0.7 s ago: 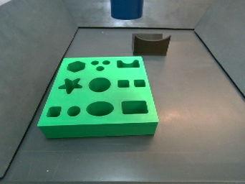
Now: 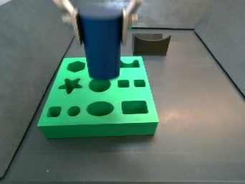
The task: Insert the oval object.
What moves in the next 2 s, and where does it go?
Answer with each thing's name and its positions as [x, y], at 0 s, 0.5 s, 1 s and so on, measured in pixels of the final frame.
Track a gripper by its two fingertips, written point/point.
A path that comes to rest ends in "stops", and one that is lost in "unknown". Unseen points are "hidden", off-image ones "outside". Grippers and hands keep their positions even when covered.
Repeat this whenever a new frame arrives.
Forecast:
blue oval peg: [102, 44] [99, 75] [97, 83] [96, 92] [94, 100]
robot gripper: [81, 44]/[123, 44] [80, 77]/[118, 77] [79, 86]/[115, 86] [79, 95]/[113, 96] [79, 104]/[110, 105]

